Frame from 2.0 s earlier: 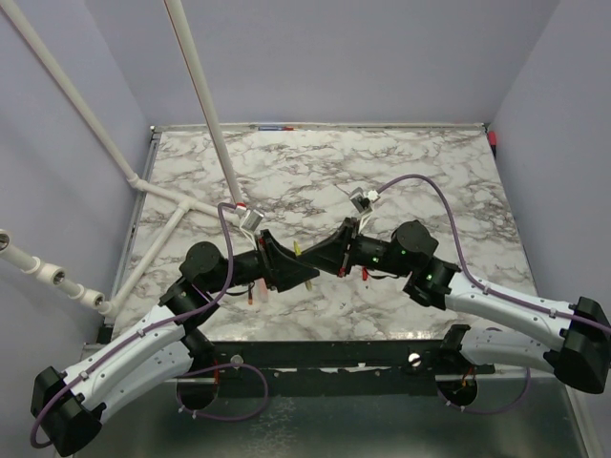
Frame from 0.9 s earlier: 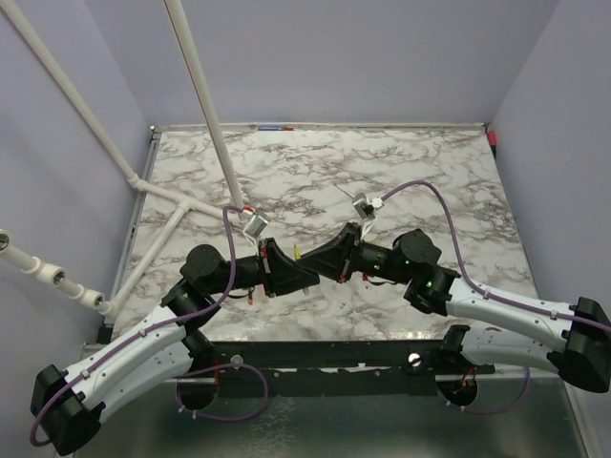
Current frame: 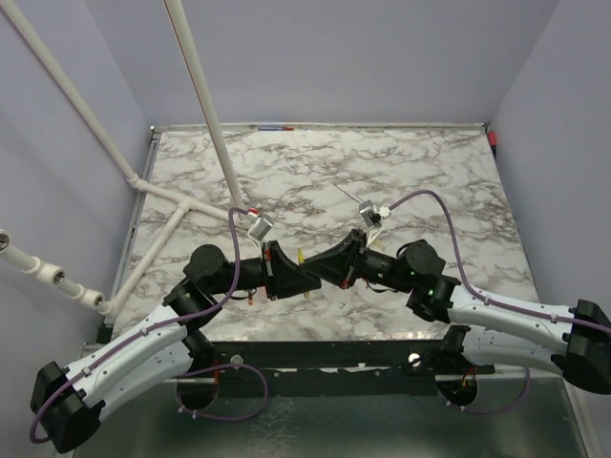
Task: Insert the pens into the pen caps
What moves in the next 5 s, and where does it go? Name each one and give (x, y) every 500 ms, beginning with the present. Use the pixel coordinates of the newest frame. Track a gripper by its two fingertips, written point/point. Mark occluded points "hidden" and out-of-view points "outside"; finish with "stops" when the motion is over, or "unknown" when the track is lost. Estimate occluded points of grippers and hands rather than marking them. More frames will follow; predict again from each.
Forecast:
yellow highlighter pen: (304, 274) (301, 267) (295, 262) (289, 262) stops
robot's left gripper: (320, 280)/(320, 280) (317, 274)/(317, 274) (308, 266)/(308, 267) (302, 268)/(303, 269) stops
robot's right gripper: (303, 261)/(303, 261) (311, 257)/(314, 250) (333, 241)/(346, 237) (365, 245)/(381, 242) (373, 244)/(389, 242) (367, 235)/(382, 243) (370, 234)/(382, 249) (375, 233)/(384, 248) (378, 236)/(385, 249) (380, 239)/(384, 245) (381, 241)/(382, 242)

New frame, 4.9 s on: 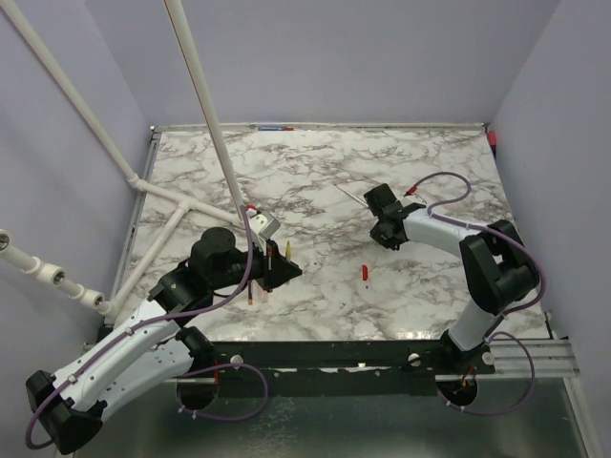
yellow highlighter pen: (288, 262) (289, 264) (293, 266) (298, 269) (297, 275) (295, 280) stops
translucent yellowish pen cap: hidden hidden (357, 206) (327, 219) (306, 231) (289, 245) (285, 246) (285, 249) (286, 252) (288, 259) (288, 260)
robot's left gripper: (301, 269)/(302, 270) (302, 270)/(302, 270) (306, 273)/(306, 273) (313, 276)/(314, 276) (312, 285)/(312, 286) (311, 288)/(311, 289) stops
robot's right gripper: (381, 240)/(382, 241) (381, 239)/(382, 240) (363, 213)/(364, 213) (328, 217)/(329, 217) (306, 232)/(306, 231) (287, 250)/(287, 249) (285, 247)/(285, 246) (286, 251)/(286, 249) (286, 253)/(286, 251) (288, 261)/(288, 259) (287, 263)/(288, 260)

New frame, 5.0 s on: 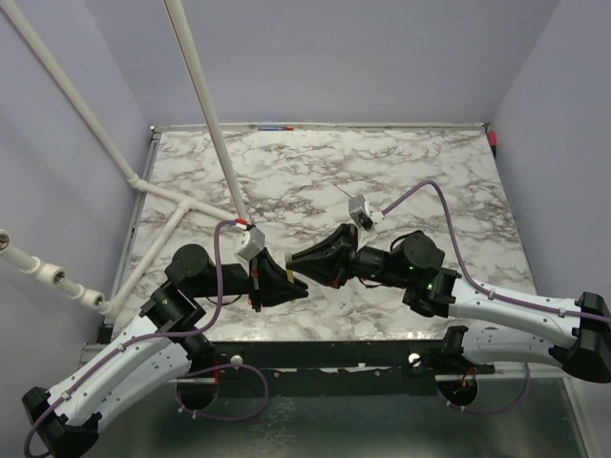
robot's right gripper: (287, 263)/(288, 260) (290, 269)/(295, 253) (287, 246)/(294, 228) (275, 247)/(281, 235) (275, 245)/(276, 243) (276, 250)/(277, 248) (275, 255)/(275, 254) (276, 264)/(277, 263) (281, 265)/(281, 264) (281, 261)/(282, 260) (282, 258)/(283, 257)

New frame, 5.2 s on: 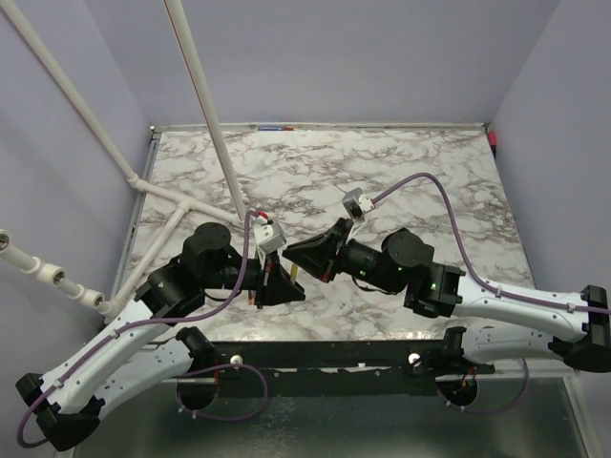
yellow highlighter pen: (292, 281) (293, 284) (293, 277) (297, 269) (294, 261) hidden hidden (275, 284) stops
translucent yellowish pen cap: hidden hidden hidden (298, 248) (292, 244) hidden hidden hidden (276, 271) stops
robot's left gripper: (305, 291)/(305, 291) (307, 295)/(307, 296) (309, 287)/(309, 287) (312, 278)/(312, 279) (299, 267)/(300, 267) (288, 277)/(289, 277) (280, 282)/(281, 282) (273, 286)/(277, 286) (273, 278)/(279, 277) (272, 249)/(282, 250) (265, 244)/(280, 249)
robot's right gripper: (283, 256)/(283, 255) (283, 259)/(284, 257) (283, 259)/(288, 254) (311, 231)/(321, 226) (341, 236)/(357, 232) (348, 248)/(363, 245) (347, 255)/(363, 251) (346, 258)/(364, 253) (347, 256)/(367, 251) (349, 239)/(369, 233) (340, 213)/(359, 207)

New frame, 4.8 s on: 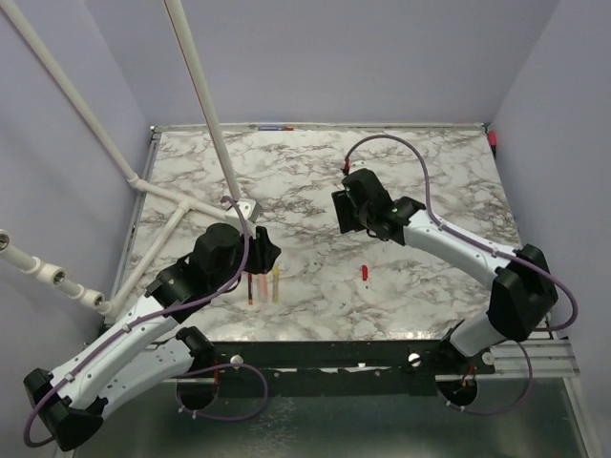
white pen with red tip: (353, 197) (353, 197) (353, 197) (353, 197) (350, 198) (352, 207) (348, 217) (339, 231) (329, 241) (321, 248) (311, 253)
robot's left gripper: (269, 246)/(280, 249) (264, 245)/(282, 251) (261, 243)/(280, 250) (261, 244)/(280, 251) (262, 244)/(281, 251) (262, 245)/(282, 252) (265, 246)/(287, 254) (294, 255)/(310, 266) (312, 262)/(321, 272) (317, 257)/(323, 266) (320, 259)/(323, 264)
robot's right gripper: (342, 220)/(362, 215) (344, 198)/(361, 194) (340, 186)/(354, 183) (338, 193)/(349, 191) (345, 194)/(348, 194) (349, 202)/(349, 202) (346, 207)/(346, 207) (335, 220)/(335, 220) (326, 226)/(326, 226) (315, 237)/(315, 237) (301, 241)/(301, 241)

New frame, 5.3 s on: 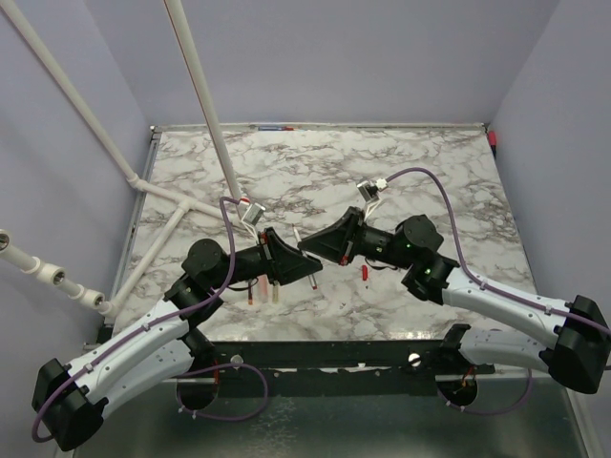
white pen with red tip: (305, 257) (304, 259) (304, 263) (295, 264) (284, 260) (283, 260) (283, 260) (283, 260) (284, 260) (289, 264) (293, 268)
red pen cap: (365, 273) (365, 273) (365, 273) (365, 273) (365, 273) (365, 273) (364, 273) (363, 271) (362, 260) (348, 244) (337, 235)
robot's left gripper: (321, 261)/(322, 264) (321, 262)/(322, 263) (320, 270)/(320, 271) (310, 270)/(311, 271) (298, 267)/(299, 268) (296, 265)/(296, 266) (296, 266)/(296, 266) (296, 266)/(297, 266) (297, 266)/(297, 267) (300, 270)/(301, 270) (309, 281)/(309, 282)
robot's right gripper: (299, 242)/(299, 242) (299, 243)/(299, 243) (303, 247)/(306, 243) (327, 237)/(337, 234) (354, 262)/(369, 260) (359, 266)/(373, 265) (362, 268)/(370, 268) (363, 267)/(363, 267) (363, 255)/(363, 255) (348, 237)/(348, 237) (327, 225)/(327, 225)

